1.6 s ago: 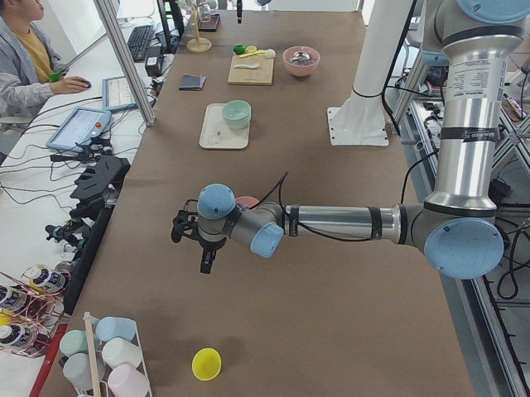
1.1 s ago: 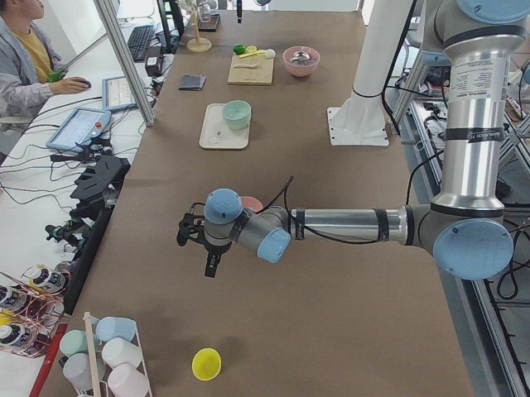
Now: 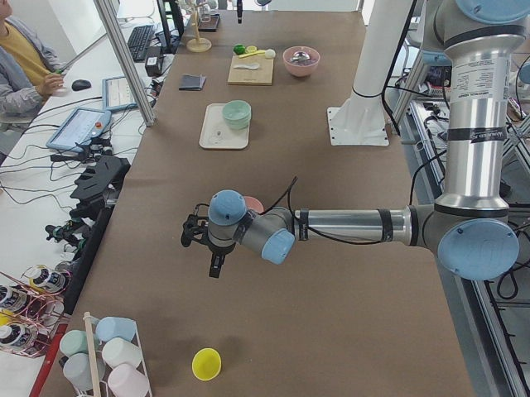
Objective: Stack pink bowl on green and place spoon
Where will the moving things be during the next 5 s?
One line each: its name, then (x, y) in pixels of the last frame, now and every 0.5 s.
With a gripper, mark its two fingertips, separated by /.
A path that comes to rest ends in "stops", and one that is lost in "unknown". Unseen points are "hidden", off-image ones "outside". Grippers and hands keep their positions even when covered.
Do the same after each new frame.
small pink bowl: (245, 213) (245, 213) (245, 213) (245, 213) (245, 213) (245, 213) (245, 213) (245, 208) (241, 174) (238, 140) (237, 111)
robot's left gripper: (216, 271)/(223, 244) (216, 268)/(223, 242) (216, 267)/(223, 241) (216, 266)/(222, 240) (213, 251)/(217, 226) (220, 228)/(223, 206) (237, 233)/(239, 212) (245, 231)/(247, 217) (245, 208)/(245, 207) (243, 149)/(243, 148) (240, 120)/(240, 119)
robot's right gripper: (241, 21)/(241, 14) (241, 21)/(241, 14) (241, 22)/(241, 15) (242, 24)/(241, 17) (241, 26)/(240, 20) (240, 29)/(240, 22) (241, 36)/(241, 29) (243, 40)/(243, 34) (244, 45)/(244, 39) (246, 55)/(247, 48) (244, 63)/(244, 56)

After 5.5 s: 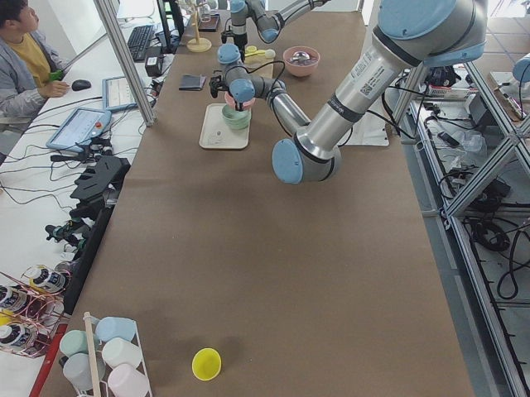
small pink bowl: (239, 99) (238, 105) (236, 110) hidden hidden (236, 111) stops
white spoon: (248, 66) (248, 66) (248, 66) hidden hidden hidden hidden (233, 104) stops
robot's left gripper: (241, 110)/(241, 109) (238, 109)/(238, 108) (234, 112)/(234, 110) (232, 118)/(232, 105) (231, 142)/(233, 123) (234, 164)/(238, 144) (235, 167)/(238, 147) (235, 186)/(240, 166) (238, 234)/(248, 213) (238, 269)/(247, 244) (237, 271)/(245, 246)
robot's right gripper: (243, 66)/(244, 59) (244, 67)/(245, 61) (244, 67)/(245, 62) (241, 69)/(241, 67) (229, 83)/(231, 82) (225, 97)/(227, 96) (222, 96)/(230, 92) (231, 68)/(237, 62) (242, 39)/(241, 32) (245, 30)/(242, 23) (245, 28)/(243, 22)

